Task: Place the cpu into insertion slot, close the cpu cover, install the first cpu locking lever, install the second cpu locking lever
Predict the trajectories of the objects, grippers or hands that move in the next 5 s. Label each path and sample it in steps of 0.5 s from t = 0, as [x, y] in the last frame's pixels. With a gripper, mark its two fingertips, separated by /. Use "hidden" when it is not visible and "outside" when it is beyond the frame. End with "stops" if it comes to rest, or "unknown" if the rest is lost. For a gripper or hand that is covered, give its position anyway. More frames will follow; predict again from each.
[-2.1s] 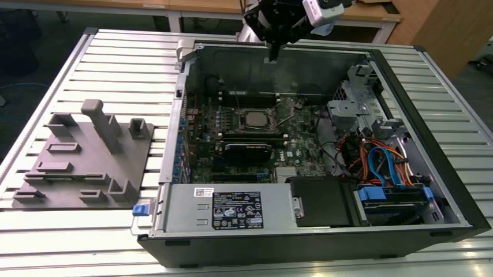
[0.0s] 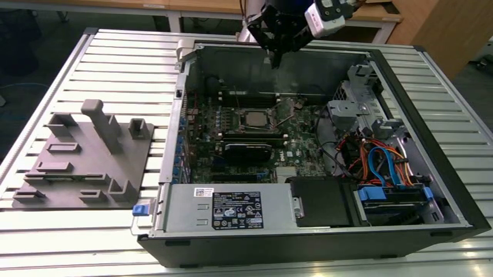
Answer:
gripper: [273, 73]/[272, 73] [277, 77]/[276, 77] [277, 77]/[276, 77] [276, 77]/[276, 77] [276, 78]/[276, 78] [276, 83]/[276, 83] [276, 85]/[276, 85] [275, 89]/[275, 89] stops

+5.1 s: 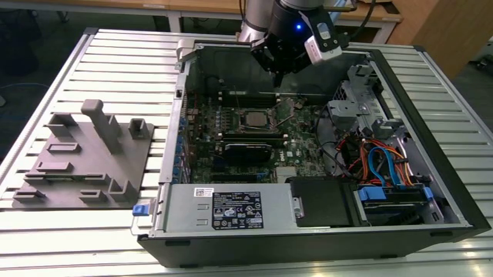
gripper: [274, 92]/[274, 92] [274, 92]/[274, 92] [274, 93]/[274, 93] [275, 95]/[275, 95] [278, 96]/[278, 96] [282, 97]/[282, 97] [283, 98]/[283, 98] [285, 99]/[285, 99] stops

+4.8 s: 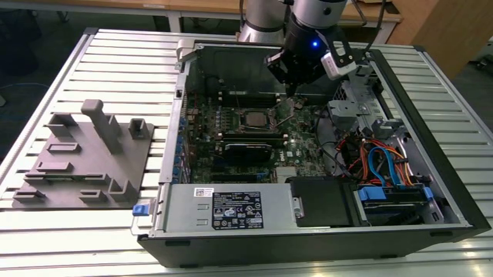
gripper: [288, 101]/[288, 101] [289, 101]/[289, 101] [290, 102]/[290, 102] [290, 103]/[290, 103] [290, 104]/[290, 104] [290, 104]/[290, 104] [290, 105]/[290, 105] [292, 106]/[292, 106] [294, 107]/[294, 107] stops

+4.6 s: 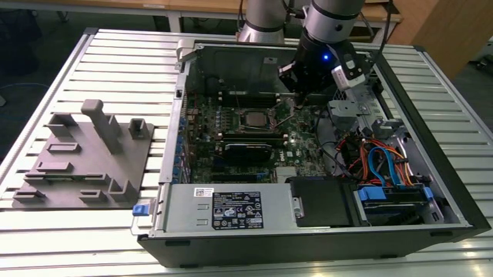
gripper: [297, 108]/[297, 108] [297, 109]/[297, 109] [297, 110]/[297, 110] [296, 111]/[296, 111] [295, 111]/[295, 111] [293, 111]/[293, 111] [292, 111]/[292, 111] [290, 111]/[290, 111] stops

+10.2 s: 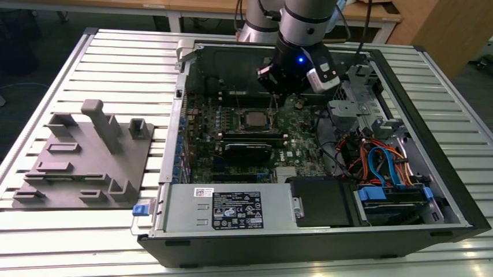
metal cpu socket cover: [273, 109] [269, 109] [263, 113] [257, 119] stops
gripper: [278, 110]/[278, 110] [278, 110]/[278, 110] [277, 110]/[277, 110] [277, 110]/[277, 110] [275, 111]/[275, 111] [267, 113]/[267, 113] [264, 113]/[263, 113] stops

